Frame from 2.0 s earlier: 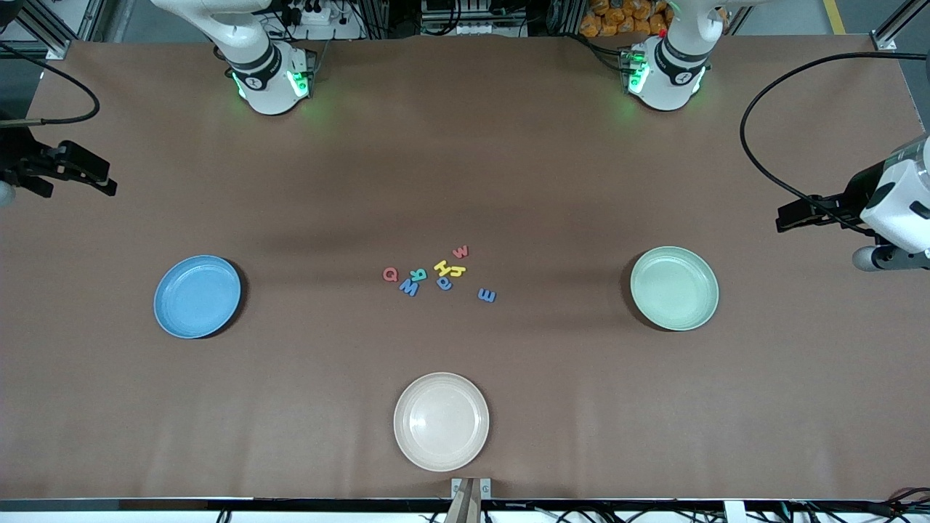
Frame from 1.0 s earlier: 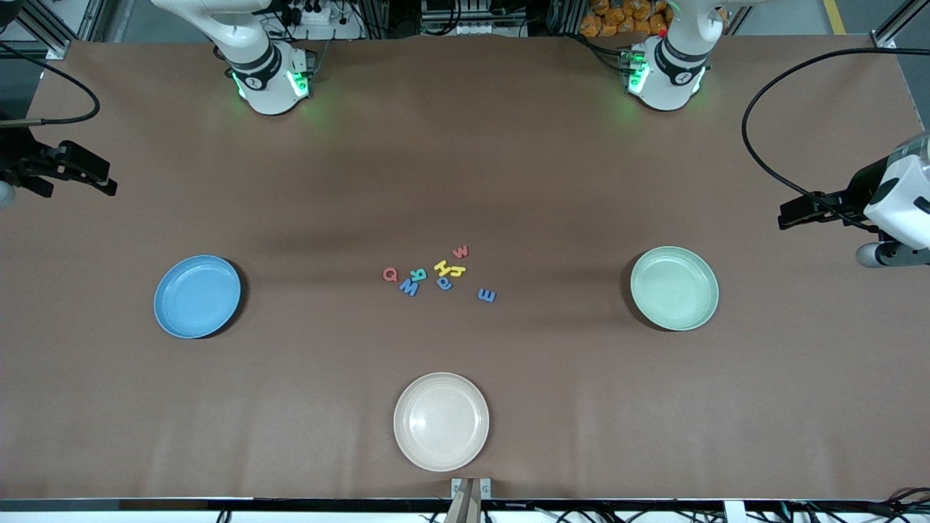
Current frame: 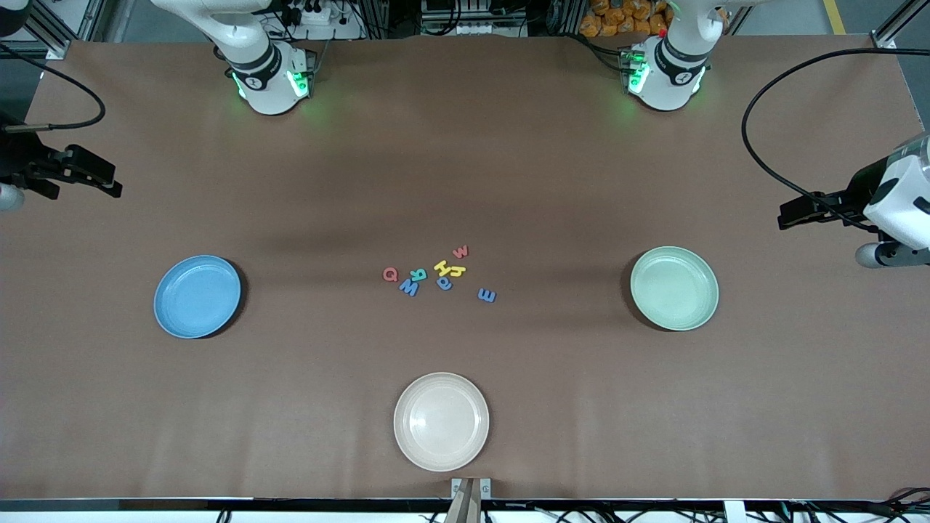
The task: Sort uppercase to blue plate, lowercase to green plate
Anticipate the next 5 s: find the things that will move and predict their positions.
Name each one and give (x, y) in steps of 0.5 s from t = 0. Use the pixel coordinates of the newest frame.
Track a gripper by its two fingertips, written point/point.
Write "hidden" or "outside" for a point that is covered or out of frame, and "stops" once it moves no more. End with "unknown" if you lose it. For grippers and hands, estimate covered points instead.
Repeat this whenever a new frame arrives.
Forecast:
robot's left gripper: (782, 225)/(841, 220) (762, 228)/(819, 226) (705, 245)/(759, 248) (608, 269)/(659, 275) (546, 283)/(594, 288) (501, 285)/(545, 290) (486, 293)/(527, 298) (465, 282)/(504, 290) (468, 285)/(504, 296) (474, 291)/(511, 302) (475, 293)/(512, 302)
robot's right gripper: (62, 195)/(120, 193) (66, 195)/(123, 193) (68, 195)/(124, 193) (76, 196)/(131, 194) (98, 204)/(151, 202) (112, 215)/(163, 212) (131, 226)/(179, 224) (126, 227)/(177, 223) (139, 237)/(190, 233) (139, 245)/(186, 244) (150, 242)/(195, 241)

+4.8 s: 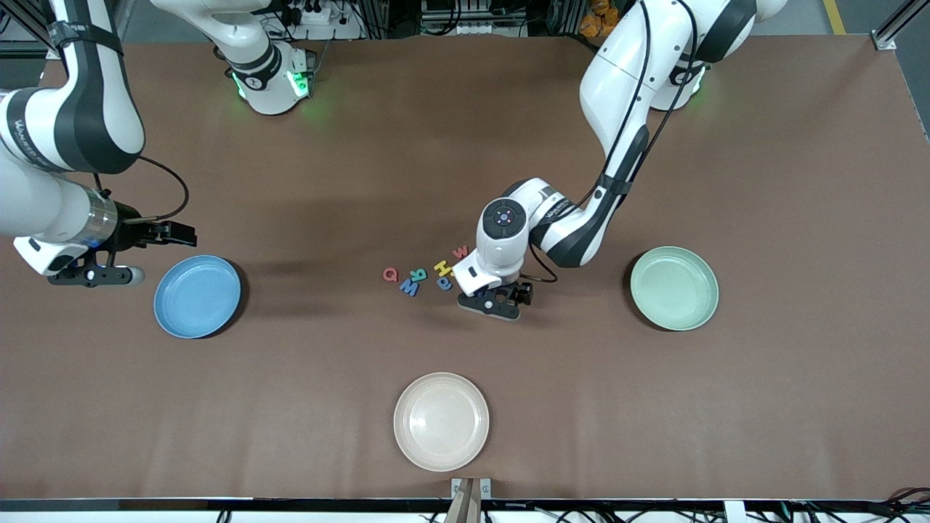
robot's left gripper: (477, 294)/(513, 304) (473, 290)/(509, 299) (472, 288)/(507, 297) (472, 288)/(506, 297) (474, 290)/(502, 297) (475, 291)/(499, 298) (477, 292)/(497, 298) (479, 293)/(494, 297) (479, 293)/(494, 298) (488, 294)/(504, 298) (549, 305)/(567, 307)
robot's right gripper: (148, 243)/(194, 242) (151, 241)/(196, 241) (156, 242)/(202, 240) (156, 242)/(202, 240) (157, 242)/(203, 240) (168, 242)/(213, 239) (175, 242)/(220, 239) (191, 239)/(235, 238) (211, 237)/(256, 237) (221, 234)/(266, 235) (250, 230)/(295, 233)

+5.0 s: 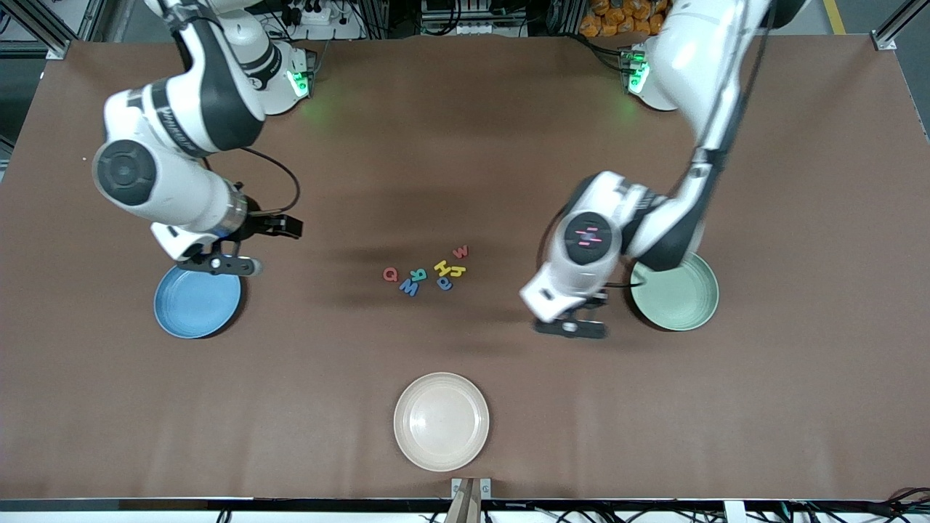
robot's left gripper: (553, 306)/(572, 307) (642, 301)/(661, 302) (660, 295)/(677, 295) (661, 290)/(677, 291) (662, 291)/(679, 292) (670, 292)/(698, 293) (673, 283)/(712, 283) (634, 272)/(677, 274) (617, 267)/(661, 268) (607, 264)/(653, 266) (600, 262)/(644, 264)
robot's right gripper: (252, 230)/(297, 233) (312, 237)/(355, 237) (343, 249)/(384, 246) (345, 254)/(386, 250) (363, 258)/(403, 251) (379, 264)/(416, 255) (373, 268)/(409, 260) (372, 275)/(408, 267) (373, 275)/(408, 267) (368, 277)/(404, 270) (381, 276)/(396, 273)

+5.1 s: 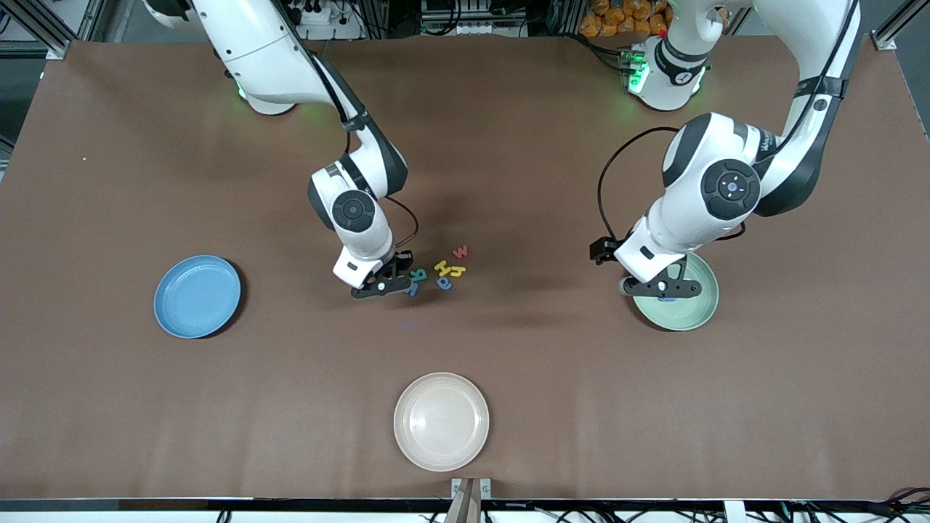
robot's left gripper: (599, 262)/(643, 263) (593, 259)/(638, 262) (576, 251)/(620, 256) (535, 228)/(576, 245) (502, 234)/(537, 258) (471, 237)/(501, 264) (452, 225)/(477, 251) (449, 229)/(472, 254) (447, 230)/(468, 254) (448, 233)/(468, 255) (450, 237)/(469, 258)
robot's right gripper: (381, 276)/(395, 273) (355, 292)/(369, 291) (285, 304)/(302, 304) (211, 307)/(228, 307) (177, 302)/(194, 301) (167, 290)/(196, 288) (162, 288)/(205, 285) (167, 300)/(210, 296) stops

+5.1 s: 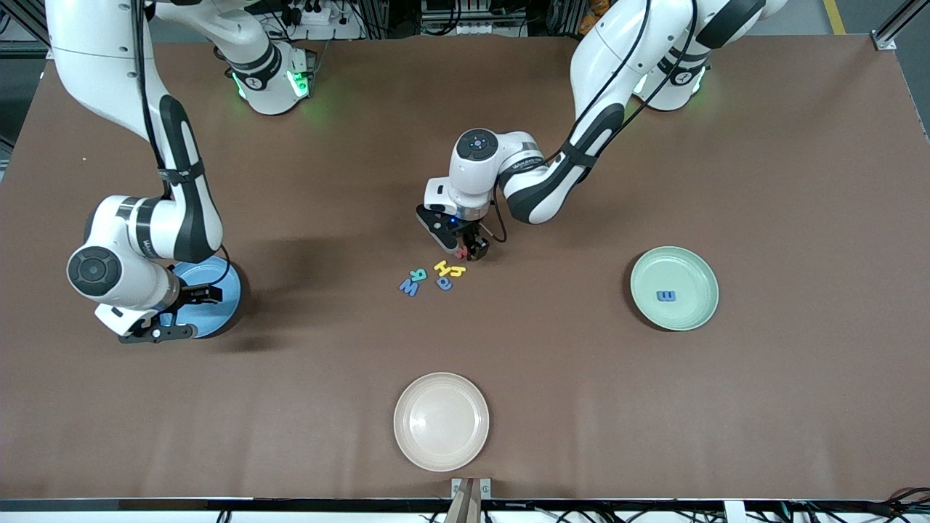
red lowercase letter w: (461, 251) (461, 251) (461, 251) (461, 251) hidden hidden hidden hidden hidden (675, 286) (673, 286)
robot's left gripper: (450, 237)/(469, 257) (452, 240)/(468, 258) (452, 242)/(466, 258) (454, 246)/(463, 256) (457, 251)/(464, 258) (474, 256)/(482, 263) (556, 277)/(568, 282) (659, 289)/(671, 292) (686, 283)/(697, 286) (673, 284)/(684, 287) (674, 286)/(687, 289)
robot's right gripper: (170, 303)/(213, 300) (171, 303)/(213, 300) (172, 303)/(214, 300) (173, 304)/(215, 301) (181, 306)/(223, 302) (188, 313)/(231, 309) (218, 308)/(259, 309) (262, 302)/(301, 316) (334, 291)/(365, 314) (389, 288)/(419, 310) (415, 281)/(442, 303)

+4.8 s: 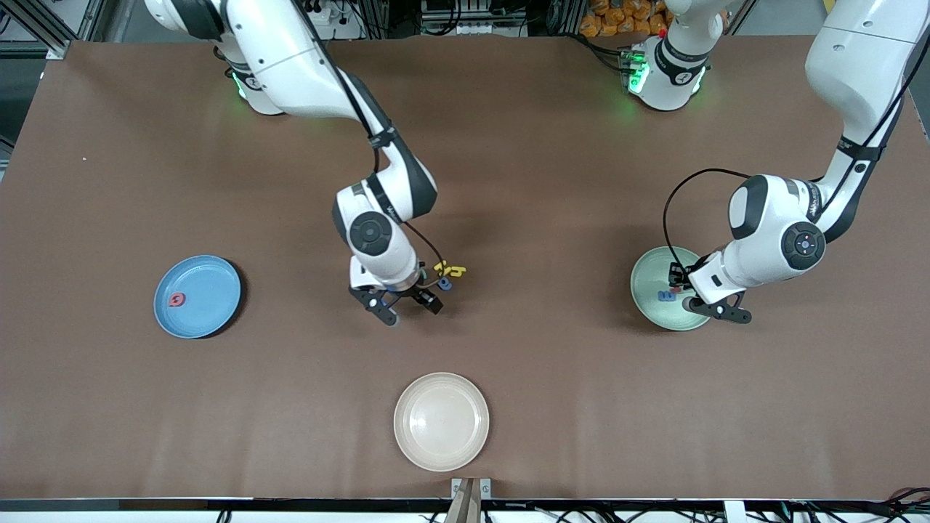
blue uppercase letter M: hidden (408, 288) (408, 288) hidden hidden (391, 288) (391, 288) (391, 288) (389, 289) (383, 292) (344, 310)
robot's left gripper: (672, 284)/(685, 287) (680, 290)/(699, 293) (680, 280)/(714, 284) (681, 270)/(720, 273) (681, 270)/(721, 273) (665, 267)/(706, 270) (650, 264)/(691, 267) (619, 257)/(659, 259) (619, 258)/(660, 260) (617, 257)/(657, 260) (612, 256)/(651, 260)
robot's right gripper: (405, 284)/(432, 306) (425, 282)/(452, 305) (424, 281)/(451, 304) (397, 279)/(424, 301) (383, 278)/(411, 301) (376, 274)/(404, 292) (380, 269)/(409, 287) (381, 270)/(410, 288) (382, 276)/(406, 289) (385, 283)/(399, 290) (339, 304)/(352, 312)

